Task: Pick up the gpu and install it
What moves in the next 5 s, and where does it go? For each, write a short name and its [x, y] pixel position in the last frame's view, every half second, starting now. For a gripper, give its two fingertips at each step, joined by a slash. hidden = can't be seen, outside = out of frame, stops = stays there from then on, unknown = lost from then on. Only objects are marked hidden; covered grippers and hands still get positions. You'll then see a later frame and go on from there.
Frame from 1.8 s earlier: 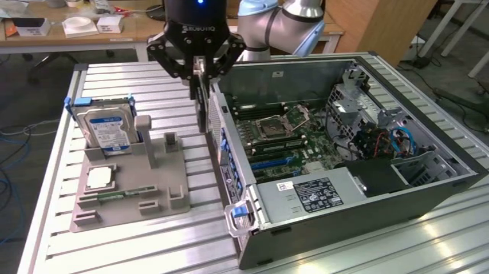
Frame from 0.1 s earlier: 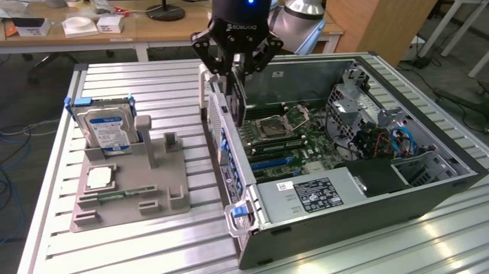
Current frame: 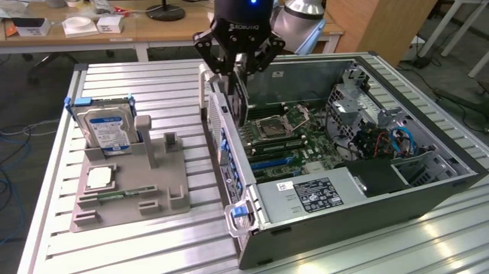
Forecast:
green graphics card: [239, 92] [248, 91] [256, 91] [266, 89] [275, 88] [285, 87] [288, 87] [289, 86] [293, 86] [296, 85] [300, 85]
gripper: [239, 93]/[230, 93] [248, 92]/[239, 92] [256, 91]/[247, 92] [265, 90]/[256, 91] [273, 89]/[264, 90] [284, 88]/[275, 89] [287, 88]/[279, 88] [288, 87]/[280, 88] [291, 87]/[283, 88] [297, 87]/[289, 87] [305, 86]/[297, 87]

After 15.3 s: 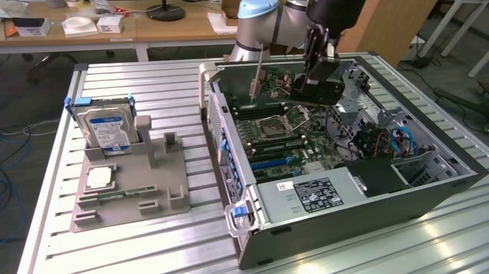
green graphics card: [296, 85] [296, 86] [296, 87] [296, 88] [297, 89] [297, 90] [298, 91] [297, 94] [296, 98] [294, 101] [292, 104]
gripper: [305, 88]/[306, 93] [304, 88]/[306, 94] [304, 89]/[307, 94] [304, 89]/[307, 95] [303, 90]/[307, 95] [303, 90]/[307, 96] [306, 90]/[310, 95] [305, 93]/[309, 98] [303, 97]/[307, 103] [302, 101]/[306, 106] [300, 104]/[303, 110]

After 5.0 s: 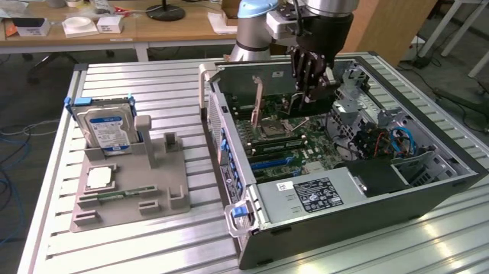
green graphics card: [292, 104] [288, 109] [286, 112] [287, 115] [287, 118] [285, 121] [283, 124] [282, 127] [280, 131] [279, 134] [277, 138]
gripper: [300, 104]/[303, 110] [295, 108]/[299, 114] [294, 112]/[297, 118] [294, 116]/[298, 121] [295, 119]/[298, 124] [292, 122]/[296, 128] [290, 124]/[294, 130] [289, 127]/[292, 133] [286, 130]/[290, 136] [285, 133]/[288, 139] [285, 137]/[288, 143]

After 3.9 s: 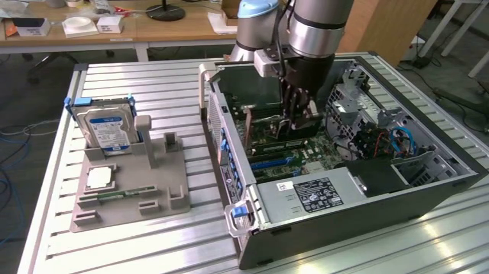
green graphics card: [280, 130] [279, 134] [278, 137] [276, 141] [275, 144] [273, 147] [272, 149] stops
gripper: [287, 129]/[291, 135] [285, 132]/[289, 138] [285, 136]/[288, 142] [283, 140]/[286, 145] [281, 143]/[284, 149] [279, 146]/[282, 152] [277, 148]/[280, 154] stops

